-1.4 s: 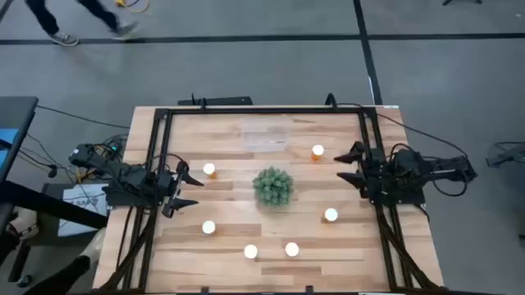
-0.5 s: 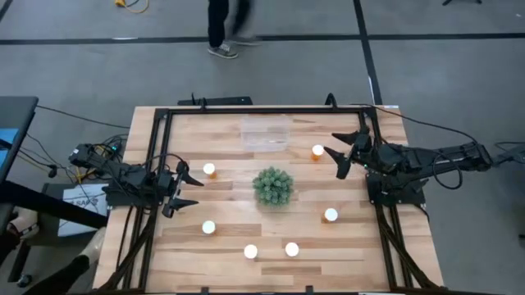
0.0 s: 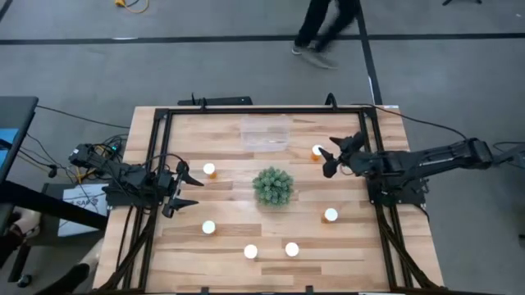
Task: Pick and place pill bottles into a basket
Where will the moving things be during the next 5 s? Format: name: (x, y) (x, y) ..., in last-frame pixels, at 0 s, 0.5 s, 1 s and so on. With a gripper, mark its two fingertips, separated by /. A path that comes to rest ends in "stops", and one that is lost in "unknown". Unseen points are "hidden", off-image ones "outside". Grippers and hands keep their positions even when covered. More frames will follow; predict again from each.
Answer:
robot's right gripper: (319, 148)/(329, 139) (314, 159)/(324, 151) (308, 162)/(322, 152) (306, 158)/(320, 148) (307, 150)/(318, 143) (308, 151)/(314, 147) (298, 146)/(304, 140) (281, 131)/(285, 124) (267, 133)/(271, 126) (267, 137)/(271, 130) (269, 127)/(274, 121)

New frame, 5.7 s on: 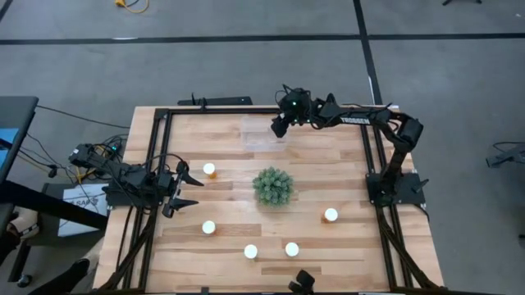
robot's right gripper: (272, 120)/(277, 115) (265, 132)/(270, 126) (267, 127)/(272, 120) (265, 126)/(267, 123) (255, 139)/(259, 129) (258, 175)/(260, 155) (282, 180)/(287, 160) (322, 205)/(324, 186) (342, 226)/(339, 207) (339, 220)/(338, 201) (335, 225)/(335, 207)

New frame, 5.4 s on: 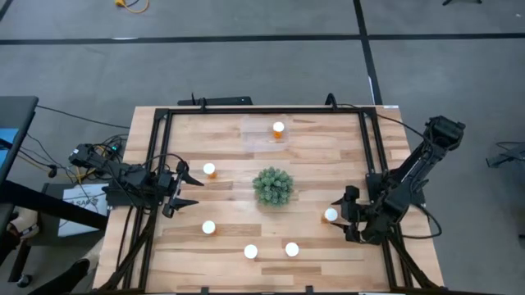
orange pill bottle with white cap: (330, 216) (329, 214) (328, 212) (317, 202) (298, 166) (289, 128) (281, 129) (282, 127) (282, 128) (279, 131) (278, 136)
robot's right gripper: (331, 223)/(332, 205) (328, 217)/(328, 207) (327, 216)/(327, 205) (316, 207)/(317, 196) (296, 171)/(299, 159) (286, 132)/(291, 123) (277, 131)/(283, 123) (278, 129)/(284, 120) (279, 128)/(284, 121) (278, 131)/(283, 124) (274, 139)/(279, 132)

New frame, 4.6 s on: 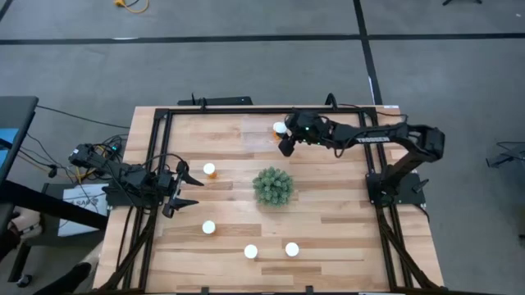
orange pill bottle with white cap: (279, 131) (278, 137) (279, 138) (280, 140) stops
robot's right gripper: (277, 133)/(282, 126) (274, 140)/(279, 134) (275, 141)/(281, 135) (275, 141)/(282, 134) (274, 139)/(280, 128) (298, 196)/(298, 181) (324, 226)/(320, 212) (321, 249)/(315, 235) (308, 253)/(303, 240) (294, 262)/(288, 249) (287, 261)/(281, 248)

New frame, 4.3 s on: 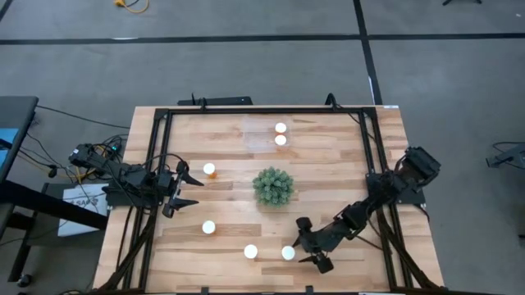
orange pill bottle with white cap: (288, 252) (287, 253) (285, 253) (284, 254) (269, 210) (255, 166) (264, 120) (263, 118) (264, 120) (268, 116) (268, 122)
robot's right gripper: (299, 262)/(293, 248) (289, 261)/(283, 247) (285, 264)/(278, 250) (283, 260)/(278, 249) (273, 247)/(268, 235) (251, 172)/(252, 159) (261, 111)/(267, 103) (254, 119)/(260, 113) (257, 120)/(263, 115) (262, 112)/(269, 108) (262, 120)/(269, 115)

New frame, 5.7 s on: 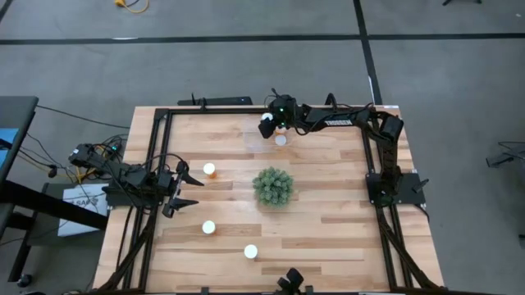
robot's right gripper: (261, 121)/(267, 116) (262, 121)/(268, 116) (260, 122)/(268, 116) (256, 123)/(263, 115) (264, 163)/(266, 151) (296, 192)/(292, 180) (333, 199)/(324, 185) (352, 193)/(341, 179) (364, 185)/(352, 172) (363, 187)/(351, 173) (363, 191)/(351, 177)

